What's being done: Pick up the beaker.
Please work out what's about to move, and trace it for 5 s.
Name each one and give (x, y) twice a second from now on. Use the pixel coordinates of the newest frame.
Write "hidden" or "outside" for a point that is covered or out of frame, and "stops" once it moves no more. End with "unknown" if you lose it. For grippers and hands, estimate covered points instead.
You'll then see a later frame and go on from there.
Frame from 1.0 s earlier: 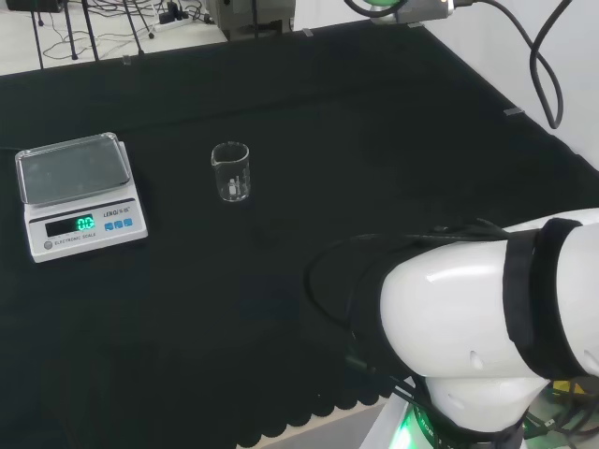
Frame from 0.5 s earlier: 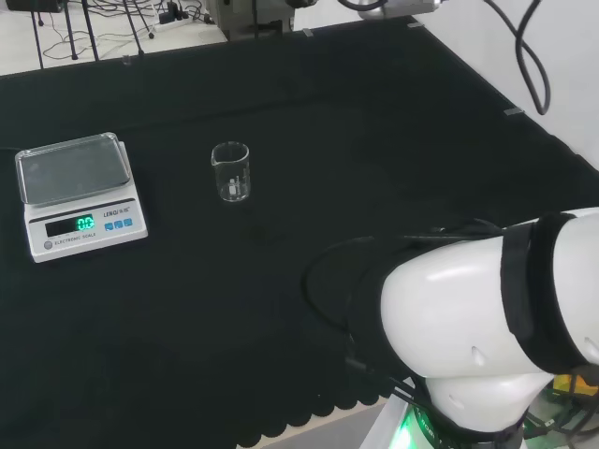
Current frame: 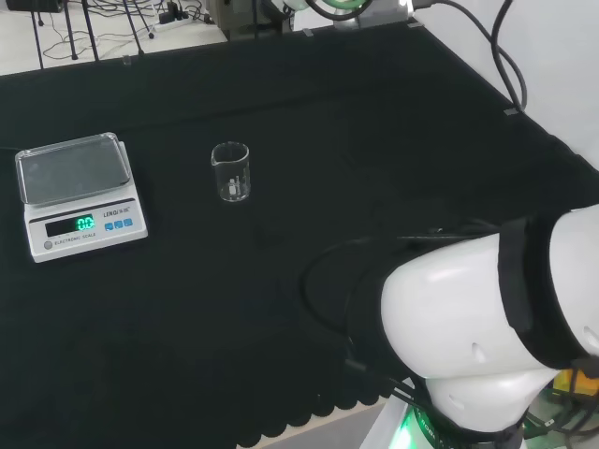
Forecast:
robot's hand: outside (282, 7) (269, 29) (256, 46) (246, 65) (240, 89) (233, 98) (226, 124) (222, 139) (222, 151) (220, 157)

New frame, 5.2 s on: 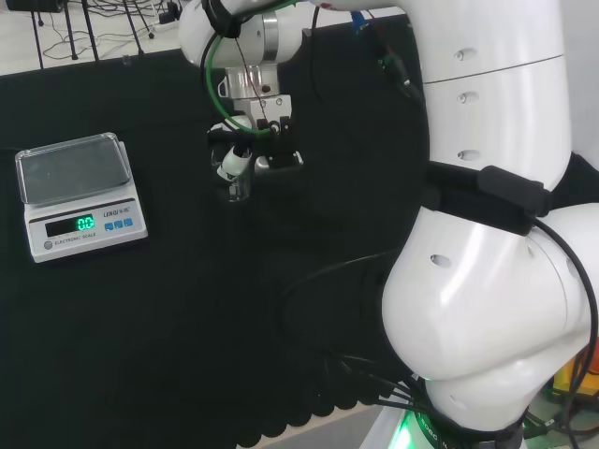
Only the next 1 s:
robot's hand: (221, 160) (228, 169) (222, 172)

